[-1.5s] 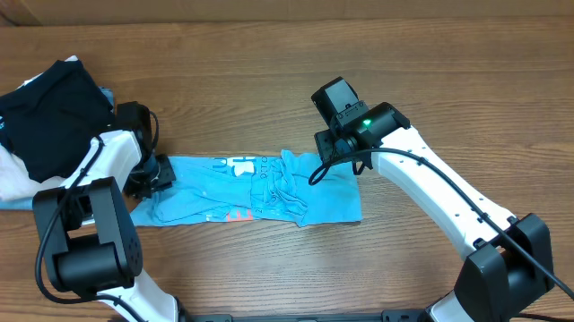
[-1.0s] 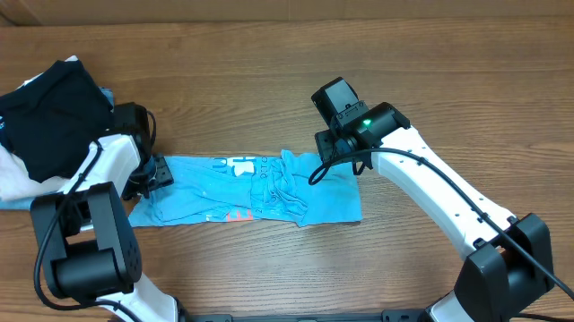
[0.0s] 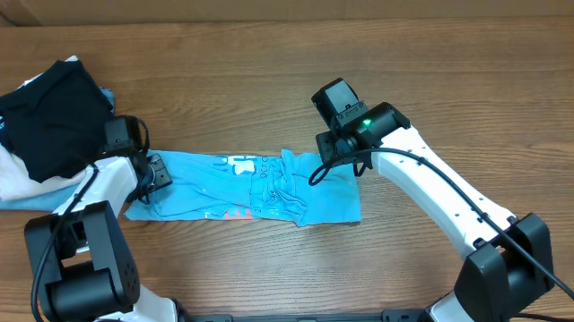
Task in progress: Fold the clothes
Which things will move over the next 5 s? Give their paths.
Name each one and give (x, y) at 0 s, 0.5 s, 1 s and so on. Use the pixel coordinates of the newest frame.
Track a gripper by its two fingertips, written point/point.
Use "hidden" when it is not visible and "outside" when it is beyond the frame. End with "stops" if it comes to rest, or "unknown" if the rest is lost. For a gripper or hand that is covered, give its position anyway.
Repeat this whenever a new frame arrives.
light blue printed T-shirt: (249, 187) (251, 187) (253, 188) (268, 185) (289, 181) (300, 180) (307, 183) stops
robot's left gripper: (143, 190)/(164, 181) (156, 181)/(159, 180) (162, 192)/(162, 192) (205, 161)/(206, 161) (273, 149)/(273, 149) (301, 145)/(302, 145) (330, 164)/(331, 164) (333, 165)/(336, 166) (349, 171)/(365, 172) (270, 133)/(282, 130) (265, 152)/(278, 147)
robot's right gripper: (330, 152)/(356, 145) (330, 152)/(356, 145) (346, 143)/(375, 140) (367, 160)/(395, 160) (364, 186)/(389, 185) (351, 194)/(375, 189) (346, 194)/(370, 189) (362, 186)/(388, 186) (372, 174)/(400, 176) (347, 158)/(372, 154) (321, 196)/(335, 188)

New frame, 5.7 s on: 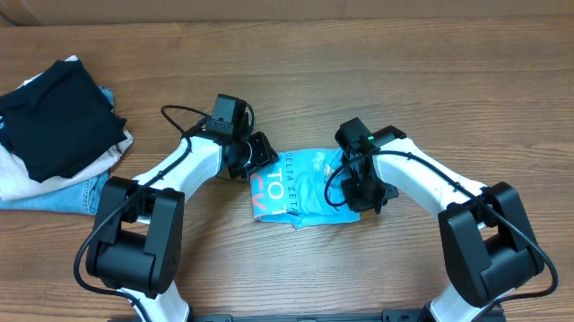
light blue printed T-shirt: (305, 187) (305, 187) (305, 187) (312, 191) (320, 195) (324, 197) (324, 197) (323, 197) (323, 196) (330, 189) (333, 189)
robot's left gripper: (265, 164)/(277, 158) (265, 164)/(278, 158) (265, 165)/(278, 158) (265, 165)/(278, 158) (269, 192)/(282, 185) (264, 203)/(274, 197) (266, 159)/(278, 155) (287, 175)/(299, 172) (290, 188)/(303, 184) (286, 203)/(296, 198) (293, 181)/(302, 177)
robot's right gripper: (363, 208)/(367, 206) (342, 200)/(355, 196) (323, 210)/(337, 202) (352, 216)/(352, 216) (368, 206)/(371, 205) (392, 191)/(395, 191) (333, 195)/(337, 193) (316, 226)/(319, 225) (331, 233)/(336, 232) (356, 213)/(363, 213) (374, 199)/(381, 198)

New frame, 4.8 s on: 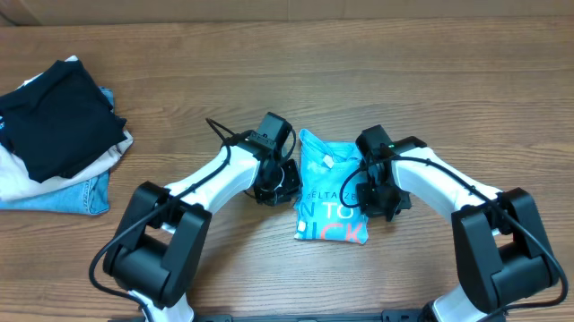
light blue printed T-shirt: (333, 189) (333, 189) (333, 189) (334, 189) (335, 188) (338, 188) (339, 188) (338, 189) (259, 164) (177, 140) (99, 118)
robot's left gripper: (291, 197)/(301, 193) (299, 176)/(309, 172) (312, 200)/(322, 198) (313, 200)/(319, 198) (277, 155)/(299, 148) (285, 141)/(307, 135) (311, 154)/(325, 150) (313, 159)/(314, 159) (247, 129)/(248, 129) (125, 89)/(127, 88) (40, 73)/(42, 72)
robot's right gripper: (372, 214)/(379, 213) (353, 188)/(359, 186) (341, 197)/(347, 196) (344, 195)/(350, 194) (344, 195)/(353, 193) (348, 194)/(357, 192) (348, 194)/(358, 192) (352, 192)/(362, 190) (370, 149)/(386, 146) (373, 156)/(390, 153) (374, 158)/(390, 155)

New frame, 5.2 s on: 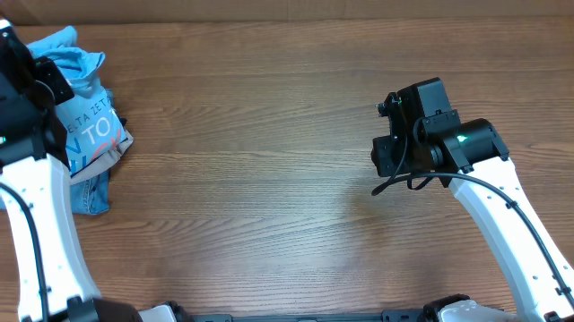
light blue printed T-shirt: (68, 109) (66, 114) (64, 118) (62, 120) stops
robot's left gripper: (26, 74)/(27, 73) (4, 88)/(7, 86) outside/(15, 93) outside/(2, 72) (109, 48)/(159, 40) (187, 107)/(233, 108) (180, 157)/(228, 151) (175, 164)/(225, 168) (151, 190)/(205, 194) (152, 205)/(205, 208) (152, 205)/(205, 208)
robot's right gripper: (374, 158)/(390, 155) (373, 158)/(390, 155) (373, 158)/(390, 155) (360, 159)/(402, 152) (351, 118)/(395, 109) (362, 115)/(409, 112) (374, 141)/(422, 147) (399, 160)/(446, 169) (404, 174)/(451, 183) (402, 175)/(449, 184) (424, 190)/(472, 200)

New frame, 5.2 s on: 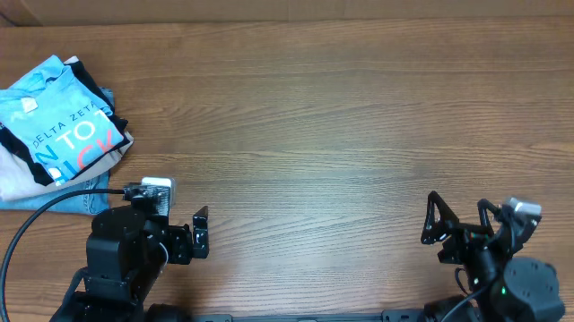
robot's left gripper: (152, 205)/(205, 209) (152, 205)/(205, 209) (152, 205)/(205, 209) (152, 205)/(205, 209) (152, 205)/(205, 209) (134, 217)/(190, 216) (155, 208)/(203, 207) (153, 189)/(201, 189) stops
robot's right gripper: (432, 195)/(480, 202) (412, 187)/(457, 184) (397, 185)/(443, 178) stops

